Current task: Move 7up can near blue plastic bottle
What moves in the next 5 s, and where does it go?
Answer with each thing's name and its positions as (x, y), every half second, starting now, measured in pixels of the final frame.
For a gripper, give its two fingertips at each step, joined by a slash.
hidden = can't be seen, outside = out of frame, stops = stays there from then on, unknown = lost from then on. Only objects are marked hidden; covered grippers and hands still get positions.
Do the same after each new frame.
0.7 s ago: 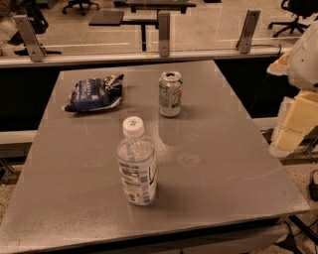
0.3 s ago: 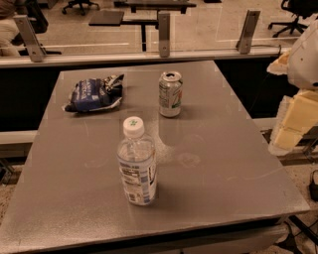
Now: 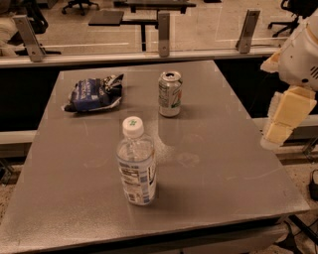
silver 7up can: (170, 94) (170, 94) (170, 94) (170, 94) (170, 94) (170, 94) (170, 93) (174, 94) (176, 105) (176, 121) (175, 131)
robot gripper: (266, 144)/(262, 67) (241, 131)/(243, 65) (213, 120)/(220, 64) (188, 113)/(198, 63) (173, 111)/(183, 65) (166, 106)/(173, 70) (162, 99)/(166, 79) (167, 101)/(169, 77) (170, 113)/(170, 86) (171, 129)/(169, 99) (172, 141)/(167, 109)

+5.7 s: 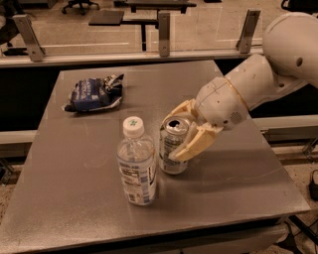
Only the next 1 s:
robot gripper: (172, 157)/(163, 123) (171, 160)/(162, 126) (171, 164)/(162, 128)

